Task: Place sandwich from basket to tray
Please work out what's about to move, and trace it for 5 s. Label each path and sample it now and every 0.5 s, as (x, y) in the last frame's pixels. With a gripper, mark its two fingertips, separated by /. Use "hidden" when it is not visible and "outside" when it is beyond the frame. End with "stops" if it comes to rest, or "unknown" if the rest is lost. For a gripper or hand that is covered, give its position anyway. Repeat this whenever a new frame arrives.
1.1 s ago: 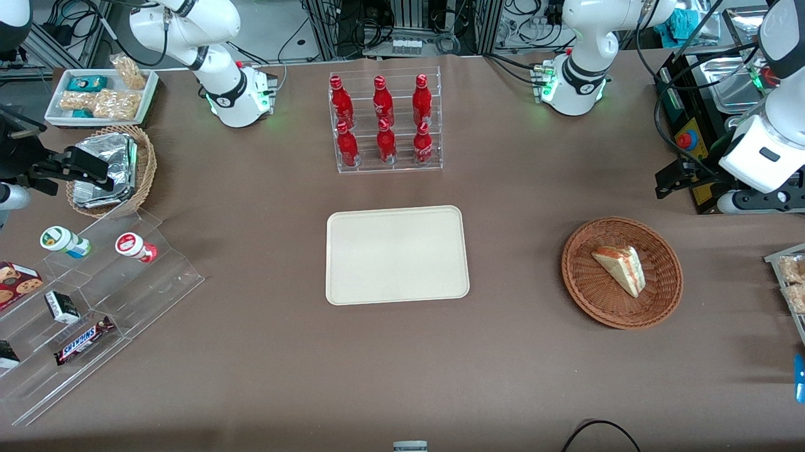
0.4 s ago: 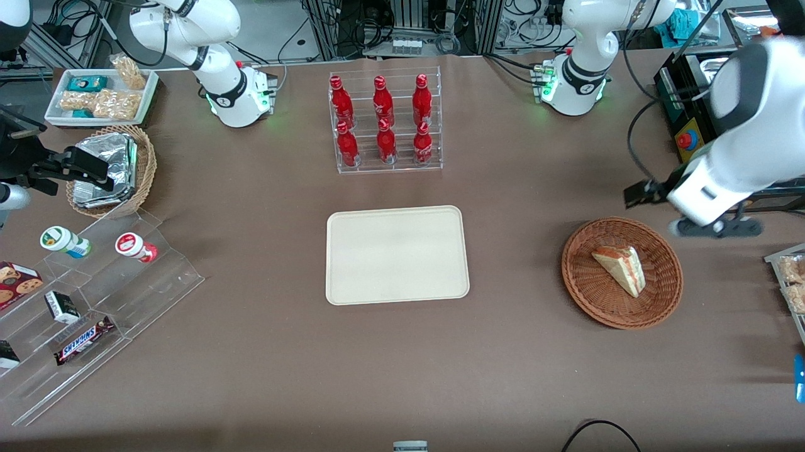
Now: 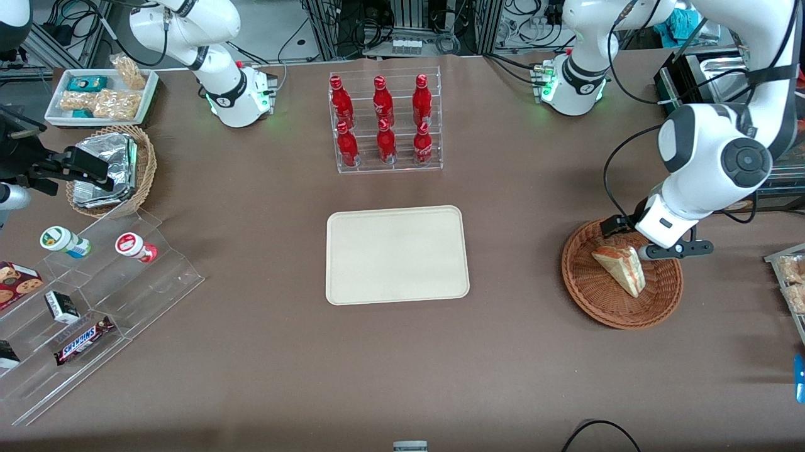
triangular sandwich: (621, 269) (621, 269) (621, 268) (620, 262) (578, 260) (512, 261) (433, 256) (397, 255) stops
gripper: (606, 235)/(644, 231) (617, 255)/(644, 235) (615, 273)/(637, 251) (616, 263)/(626, 252) (610, 244)/(616, 241) (516, 242)/(522, 242) (425, 243)/(431, 243) (391, 237)/(396, 237) (394, 243)/(399, 243) (377, 244)/(404, 241) (437, 238)/(475, 228)

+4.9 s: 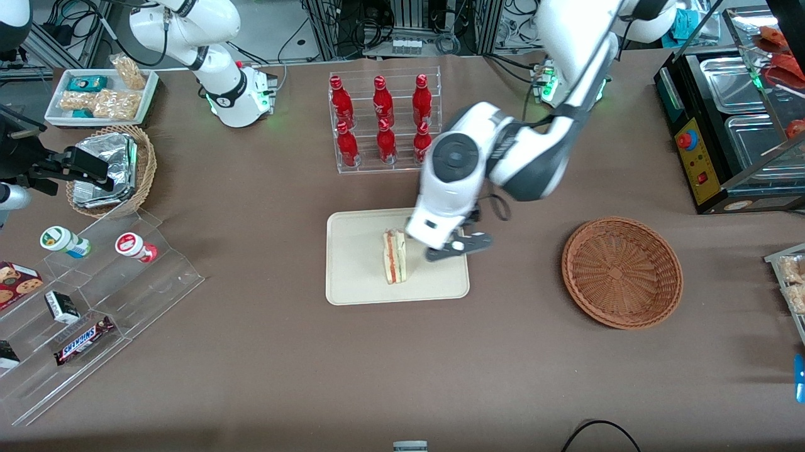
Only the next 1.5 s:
gripper: (421, 236)/(459, 226) (499, 240)/(539, 233) (583, 193)/(629, 195) (674, 177)/(726, 178)

